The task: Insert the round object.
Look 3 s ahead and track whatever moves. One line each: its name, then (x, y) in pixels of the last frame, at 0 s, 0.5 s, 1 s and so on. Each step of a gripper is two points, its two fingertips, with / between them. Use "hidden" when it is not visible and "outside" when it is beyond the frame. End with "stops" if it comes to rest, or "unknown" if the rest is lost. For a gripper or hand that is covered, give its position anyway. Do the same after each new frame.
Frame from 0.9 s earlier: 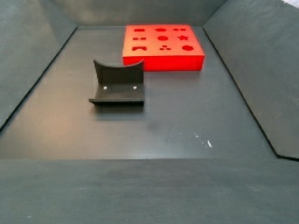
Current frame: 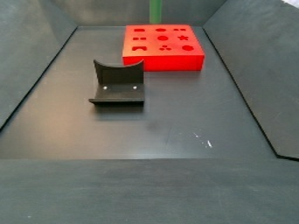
green cylinder peg: (156, 7) (156, 18) (167, 18) (166, 21) (163, 25) (160, 31) (158, 35)
robot gripper: outside (149, 13)/(163, 13) (161, 13)/(175, 14) (160, 16)/(174, 17) (157, 22)/(171, 22) (154, 28)/(167, 29) (152, 32)/(165, 32)

